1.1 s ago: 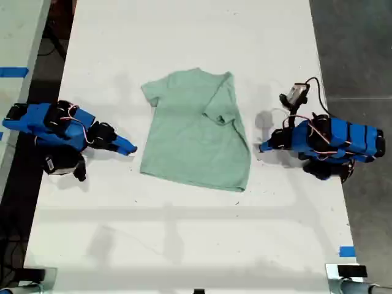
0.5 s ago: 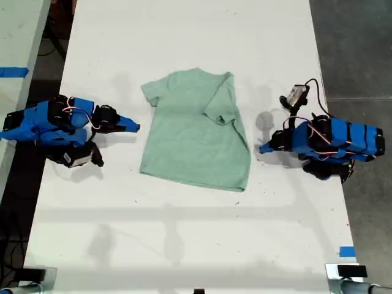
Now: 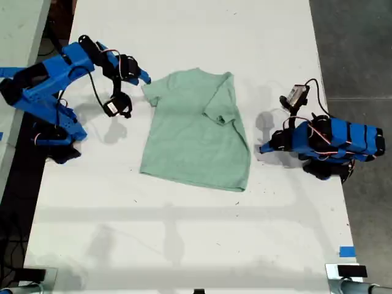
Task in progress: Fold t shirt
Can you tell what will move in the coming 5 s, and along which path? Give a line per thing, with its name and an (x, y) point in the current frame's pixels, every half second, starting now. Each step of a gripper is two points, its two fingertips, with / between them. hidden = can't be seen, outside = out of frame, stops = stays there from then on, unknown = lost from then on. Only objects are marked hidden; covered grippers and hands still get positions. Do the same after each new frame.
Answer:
green t-shirt: (196, 131) (192, 130) (188, 130) (185, 129) (187, 130) stops
robot's left gripper: (145, 76)/(152, 75) (149, 79)/(156, 79) (144, 93)/(147, 93) (130, 89)/(130, 89) (178, 91)/(179, 91) (184, 102)/(190, 101) (137, 89)/(137, 88) (136, 129)/(136, 129) stops

